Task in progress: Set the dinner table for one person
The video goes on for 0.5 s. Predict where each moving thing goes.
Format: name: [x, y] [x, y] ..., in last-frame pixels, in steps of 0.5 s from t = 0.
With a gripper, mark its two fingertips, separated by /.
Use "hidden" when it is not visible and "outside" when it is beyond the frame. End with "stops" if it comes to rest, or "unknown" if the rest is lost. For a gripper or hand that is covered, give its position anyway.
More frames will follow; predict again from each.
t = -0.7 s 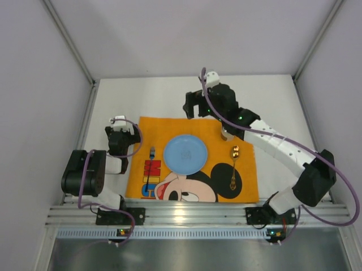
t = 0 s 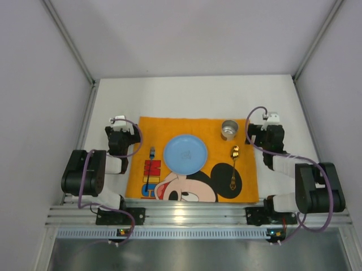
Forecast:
robot's right gripper: [248, 133]/[266, 134] [254, 124]/[273, 125]

